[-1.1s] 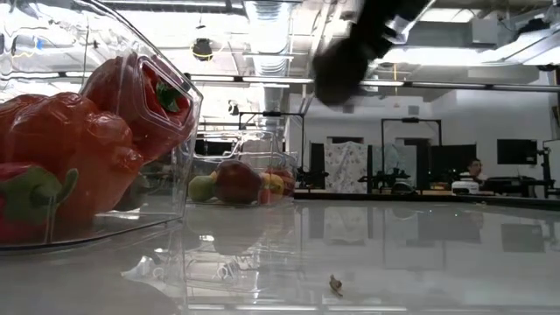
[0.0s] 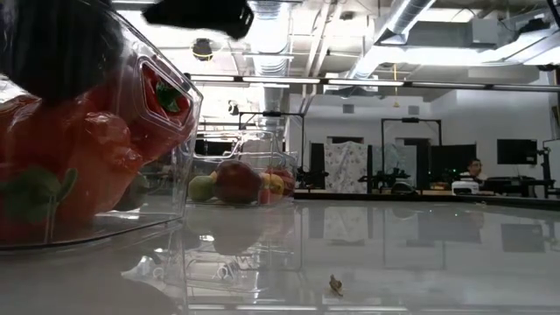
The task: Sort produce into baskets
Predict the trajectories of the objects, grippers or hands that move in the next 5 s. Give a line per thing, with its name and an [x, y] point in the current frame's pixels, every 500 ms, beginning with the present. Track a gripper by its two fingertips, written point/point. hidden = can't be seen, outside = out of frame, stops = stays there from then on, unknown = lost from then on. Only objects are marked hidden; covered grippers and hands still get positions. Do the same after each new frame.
robot's left gripper: outside outside [127, 33]/outside [118, 63]/[83, 22] [131, 60]/[117, 35] [147, 67]/[140, 49] [151, 83]/[142, 65] [146, 74]/[129, 57] [146, 69]/[129, 62] stops
robot's right gripper: outside/[157, 24] outside/[281, 10] [344, 5]/[343, 39] [392, 26]/[389, 55] [425, 17]/[416, 47] [451, 21]/[439, 49] [447, 48]/[435, 73] [437, 72]/[433, 95] [434, 78]/[433, 99] stops

